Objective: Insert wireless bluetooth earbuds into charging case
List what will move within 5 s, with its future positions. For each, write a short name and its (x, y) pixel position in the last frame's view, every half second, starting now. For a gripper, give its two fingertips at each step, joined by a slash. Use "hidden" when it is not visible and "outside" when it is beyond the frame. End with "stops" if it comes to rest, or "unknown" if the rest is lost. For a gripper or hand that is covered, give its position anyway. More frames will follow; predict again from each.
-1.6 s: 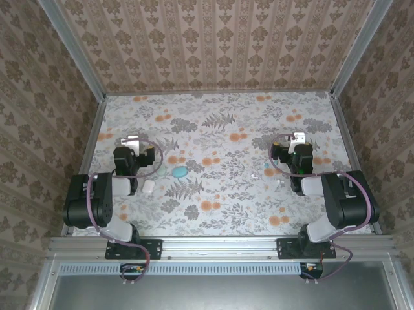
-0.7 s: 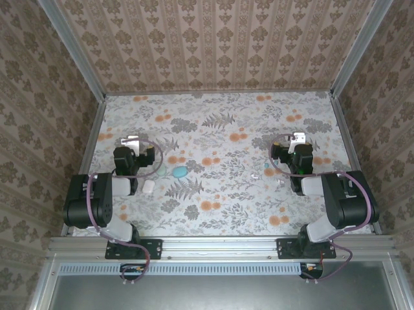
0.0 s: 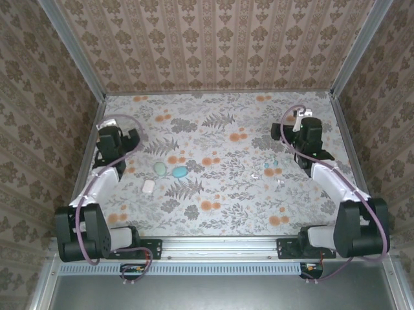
white charging case: (148, 187) (148, 187) (148, 187) (148, 187) (148, 187) (152, 186) (155, 186) (155, 186) hidden hidden (221, 150)
robot's left gripper: (110, 141)/(132, 133) (119, 184)/(132, 171) (136, 179)/(153, 173) (141, 187)/(158, 185) (142, 189)/(156, 187) (147, 188)/(158, 188) (148, 184)/(160, 184) (150, 187)/(161, 187) (162, 165)/(172, 168) (207, 148)/(213, 158) (217, 145)/(221, 156)
robot's right gripper: (277, 125)/(300, 126) (259, 143)/(276, 147) (250, 152)/(268, 154) (251, 154)/(271, 155) (252, 155)/(272, 156) (253, 154)/(273, 155) (253, 154)/(274, 156) (254, 154)/(275, 156) (251, 153)/(271, 155) (240, 143)/(250, 146) (233, 142)/(238, 146)

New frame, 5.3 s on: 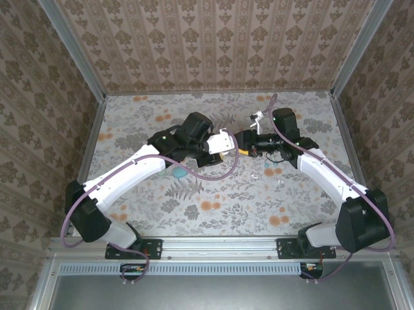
white charging case: (222, 151) (222, 151) (223, 151) (222, 150) (230, 136) (231, 125) (232, 122) (233, 119) (233, 118) (228, 121) (224, 124)
robot's left gripper: (218, 145)/(221, 157) (216, 147)/(220, 158) (216, 146)/(219, 157) (215, 139)/(222, 158) (196, 123)/(208, 132) (221, 123)/(224, 129) (229, 122)/(230, 125) (231, 120)/(231, 122) (232, 118)/(232, 120) (233, 119)/(233, 120) (225, 121)/(226, 123)
robot's right gripper: (227, 143)/(232, 146) (221, 147)/(225, 150) (220, 147)/(222, 149) (221, 146)/(222, 148) (233, 135)/(234, 135) (236, 125)/(237, 124) (238, 119)/(238, 118) (239, 117)/(239, 116) (238, 118)/(238, 116) (237, 117)/(238, 116) (238, 119)/(242, 118)

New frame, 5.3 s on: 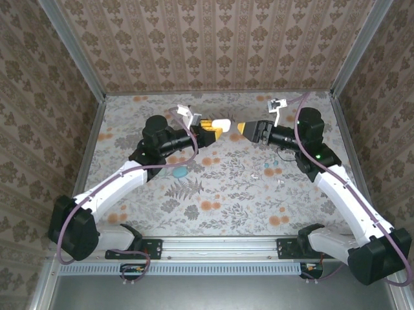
white charging case: (221, 125) (224, 127) (226, 128) (225, 129) (225, 129) (225, 131) (227, 134) (226, 134) (226, 132) (224, 131) (219, 129)
robot's left gripper: (219, 126)/(221, 129) (223, 126)/(224, 130) (225, 128)/(226, 132) (225, 129)/(226, 132) (223, 129)/(225, 133) (224, 130)/(225, 133) (226, 135)/(228, 139) (225, 133)/(227, 136) (224, 132)/(226, 136) (224, 132)/(226, 136) (217, 132)/(219, 135)
robot's right gripper: (239, 124)/(246, 123) (233, 134)/(241, 132) (231, 130)/(239, 128) (231, 124)/(240, 122) (230, 124)/(239, 121) (230, 128)/(238, 125) (231, 125)/(239, 123) (231, 133)/(238, 129) (231, 130)/(239, 127) (236, 119)/(246, 118) (281, 153)/(293, 159)

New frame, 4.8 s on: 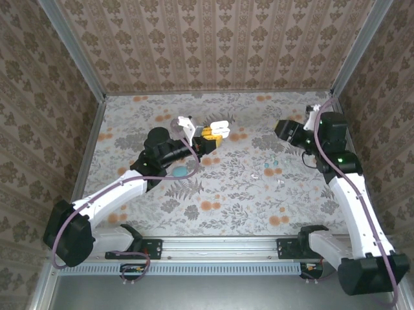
robot's left gripper: (219, 132)/(221, 136) (216, 131)/(219, 134) (216, 131)/(218, 134) (216, 131)/(218, 134) (215, 130)/(218, 133) (215, 131)/(218, 134) (214, 130)/(216, 133) (213, 130)/(216, 133) (213, 130)/(216, 133) (218, 135)/(220, 138) (226, 138)/(228, 141)
robot's right gripper: (275, 122)/(287, 126) (277, 166)/(289, 172) (273, 169)/(285, 175) (270, 174)/(281, 179) (266, 181)/(277, 186) (275, 177)/(285, 182) (271, 179)/(280, 182) (274, 180)/(280, 182) (272, 179)/(278, 181) (261, 141)/(267, 142) (246, 126)/(252, 124)

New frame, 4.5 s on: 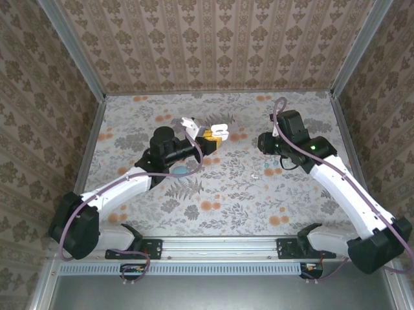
white charging case: (220, 132) (224, 134) (228, 135) (229, 134) (228, 133) (227, 132) (226, 131) (221, 129) (217, 127) stops
white earbud: hidden hidden hidden hidden hidden (225, 133) (223, 132) (218, 130) (214, 129) stops
robot's left gripper: (218, 135)/(221, 138) (226, 138)/(228, 141) (228, 137)/(230, 140) (228, 136)/(230, 139) (227, 134)/(230, 138) (227, 134)/(229, 137) (226, 133)/(228, 137) (223, 133)/(225, 137) (215, 130)/(218, 133) stops
robot's right gripper: (261, 141)/(267, 141) (245, 126)/(251, 124) (234, 124)/(240, 122) (233, 125)/(239, 123) (231, 126)/(237, 124) (228, 129)/(237, 125) (229, 127)/(242, 123) (262, 121)/(274, 125) (254, 164)/(266, 167) (249, 171)/(261, 173) (246, 172)/(258, 172)

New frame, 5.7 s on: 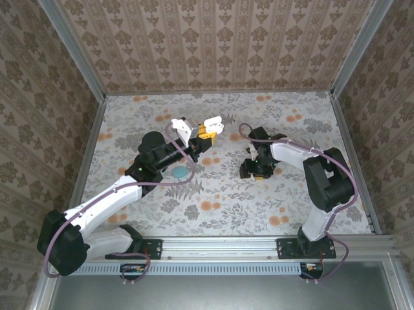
white charging case: (213, 126) (213, 126) (213, 126) (213, 126) (213, 126) (213, 125) (212, 125) (216, 127) (221, 129) (224, 130) (224, 130)
white earbud: (211, 129) (211, 129) (210, 129) (210, 129) (210, 129) (210, 128) (209, 127) (213, 129) (218, 131) (222, 132) (222, 132)
white earbud: (255, 176) (255, 176) (255, 176) (255, 176) (255, 176) (255, 176) hidden hidden hidden (236, 125) (230, 128)
robot's left gripper: (212, 129)/(215, 132) (212, 128)/(215, 132) (211, 128)/(214, 132) (211, 128)/(214, 132) (211, 128)/(214, 132) (211, 128)/(214, 132) (211, 128)/(214, 131) (213, 129)/(216, 132) (220, 132)/(223, 135) (223, 132)/(226, 136) (224, 132)/(227, 135)
robot's right gripper: (243, 177)/(255, 177) (247, 172)/(258, 172) (248, 174)/(259, 172) (248, 174)/(257, 172) (249, 175)/(256, 173) (249, 175)/(255, 173) (250, 168)/(256, 167) (250, 136)/(257, 137) (246, 121)/(251, 123) (239, 116)/(242, 118) (230, 122)/(234, 124)

